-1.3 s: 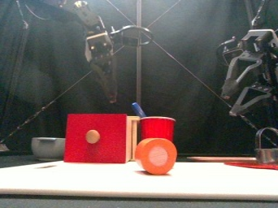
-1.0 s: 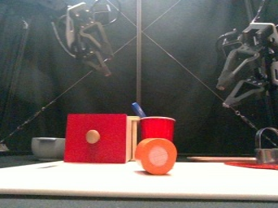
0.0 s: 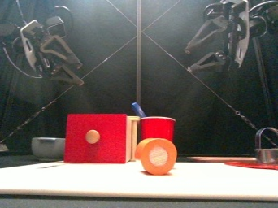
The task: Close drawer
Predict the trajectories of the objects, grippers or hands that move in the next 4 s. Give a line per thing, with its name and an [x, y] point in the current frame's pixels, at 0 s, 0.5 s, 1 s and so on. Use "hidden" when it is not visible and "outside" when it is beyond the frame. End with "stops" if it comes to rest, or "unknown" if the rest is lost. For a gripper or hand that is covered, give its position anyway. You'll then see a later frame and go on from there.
red wooden drawer with knob: [98, 138] [98, 138] [98, 138] [98, 138] [98, 138] [98, 138] [99, 138] [102, 138] [107, 139]
robot's left gripper: [71, 67] [73, 68] [89, 66] [99, 73] [110, 99] [112, 118] [110, 120] [109, 121] [109, 122]
robot's right gripper: [198, 53] [190, 62] [189, 56] [181, 56] [147, 69] [115, 94] [105, 114] [112, 120] [117, 122]

